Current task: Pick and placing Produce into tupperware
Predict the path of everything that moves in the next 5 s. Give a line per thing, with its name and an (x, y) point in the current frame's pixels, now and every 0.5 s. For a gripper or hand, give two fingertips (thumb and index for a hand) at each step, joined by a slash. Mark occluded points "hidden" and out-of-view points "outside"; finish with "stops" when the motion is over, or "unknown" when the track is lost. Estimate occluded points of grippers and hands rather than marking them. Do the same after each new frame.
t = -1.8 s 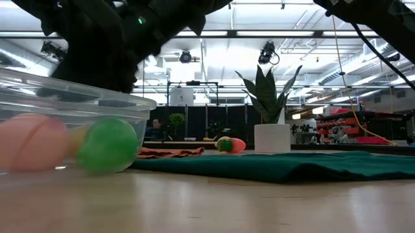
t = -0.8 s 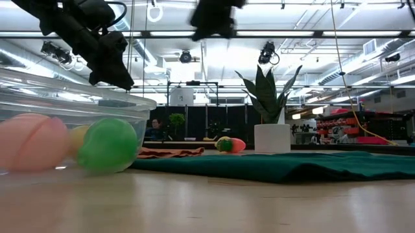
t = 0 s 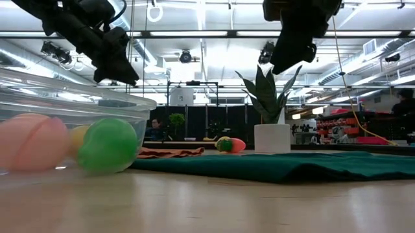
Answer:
robot's left gripper: (136, 83)/(138, 79) (144, 74)/(146, 69) (145, 72)/(147, 67) (150, 65)/(152, 59) (156, 77)/(159, 72) (165, 82)/(168, 77) (160, 87)/(164, 83) (144, 87)/(148, 83) (136, 84)/(140, 80) stops
robot's right gripper: (271, 65)/(272, 72) (259, 67)/(263, 73) (247, 69)/(251, 75) (248, 69)/(251, 74) (250, 71)/(251, 76) (250, 61)/(246, 66) (233, 75)/(227, 78) (230, 109)/(220, 109) (229, 133)/(220, 129) (230, 144)/(220, 139) (236, 146)/(227, 141)

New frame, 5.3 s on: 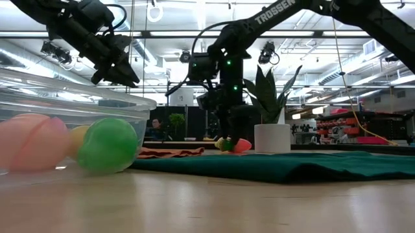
orange toy carrot: (235, 146) (236, 146) (236, 143) (220, 124) (189, 85) (174, 59) (156, 46) (117, 43) (50, 61) (18, 85) (14, 87)
robot's right gripper: (234, 146)/(225, 140) (242, 153)/(234, 148) (240, 155)/(234, 152) (220, 134)/(216, 131) (184, 88)/(183, 87) (169, 68)/(170, 68) (159, 42)/(163, 48) (118, 23)/(128, 35) (31, 59)/(52, 71) outside/(21, 96) outside/(15, 82)

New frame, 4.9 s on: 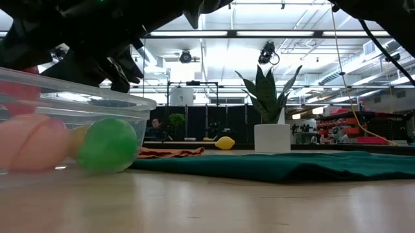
orange toy carrot: (14, 88) (12, 82) (21, 113) (23, 115) (16, 133) (27, 139) (31, 141) stops
green toy lime: (108, 146) (108, 146) (108, 146) (108, 146) (89, 146) stops
pink toy peach: (30, 143) (30, 143) (36, 143) (42, 144) (21, 144) stops
pale yellow toy fruit: (83, 143) (83, 143) (85, 143) (85, 143) (73, 144) hidden hidden hidden hidden hidden hidden
robot's right gripper: outside/(16, 84) outside/(18, 77) outside/(24, 105) outside/(27, 110) outside/(29, 104) outside/(93, 5) outside/(213, 0) outside/(273, 1) (299, 56)/(308, 61) (318, 66)/(331, 72) (326, 67)/(339, 72)

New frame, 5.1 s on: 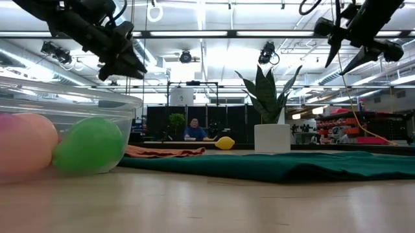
human hand: outside outside outside outside (113, 3)/(119, 32) (137, 11)/(146, 53) (156, 28)/(156, 83) (130, 45)/(126, 107) (115, 54)/(103, 118) (112, 62)/(99, 123) (144, 69)/(140, 123)
robot's left gripper: (143, 78)/(146, 72) (155, 75)/(159, 68) (198, 77)/(202, 73) (207, 99)/(214, 97) (219, 112)/(227, 110) (220, 121)/(228, 121) (221, 129)/(228, 129) (217, 130)/(227, 125) (218, 131)/(229, 125) (213, 135)/(225, 130) (221, 128)/(232, 123)
robot's right gripper: (326, 68)/(339, 73) (313, 66)/(325, 71) (309, 67)/(320, 71) (312, 61)/(323, 66) (311, 62)/(321, 67) (310, 63)/(320, 68) (310, 63)/(319, 67) (310, 63)/(318, 67) (309, 63)/(317, 67) (307, 61)/(314, 66) (306, 60)/(314, 65)

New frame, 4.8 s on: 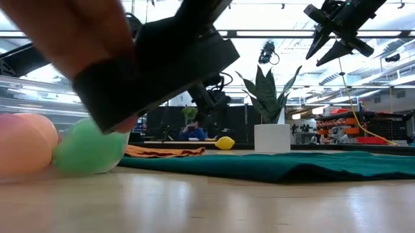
yellow toy lemon: (224, 143) (224, 143) (217, 143) (217, 143) (218, 143) (222, 143) hidden hidden hidden hidden (239, 144)
human hand: (130, 68)/(125, 126) (165, 71)/(163, 119) (163, 78)/(159, 128) (132, 72)/(119, 127) (103, 68)/(80, 128) (92, 73)/(55, 142) (103, 87)/(62, 167) (113, 101)/(70, 192) (124, 26)/(71, 220) outside (117, 78)/(78, 165)
robot's left gripper: (218, 133)/(229, 128) (222, 129)/(234, 126) (221, 132)/(232, 131) (219, 136)/(232, 132) (210, 137)/(225, 133) (212, 138)/(226, 133) (221, 137)/(232, 130) (221, 147)/(232, 141) (226, 146)/(231, 143) stops

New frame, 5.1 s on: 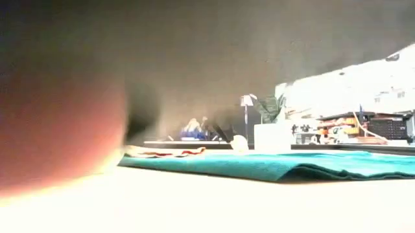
human hand: (117, 78)/(78, 165) (149, 10)/(137, 68) (145, 24)/(131, 102) (130, 29)/(104, 129) (175, 32)/(143, 159) (133, 81)/(91, 214) (198, 95)/(170, 223) (226, 97)/(198, 227) (229, 92)/(192, 229) (247, 93)/(202, 229) (319, 124)/(270, 225)
robot's left gripper: (227, 143)/(231, 141) (227, 131)/(228, 130) (228, 133)/(238, 125) (228, 134)/(241, 124) (232, 134)/(247, 124) (227, 144)/(242, 135) (236, 142)/(250, 133) (236, 142)/(250, 133) (235, 144)/(249, 135) (234, 144)/(248, 136) (241, 141)/(251, 136)

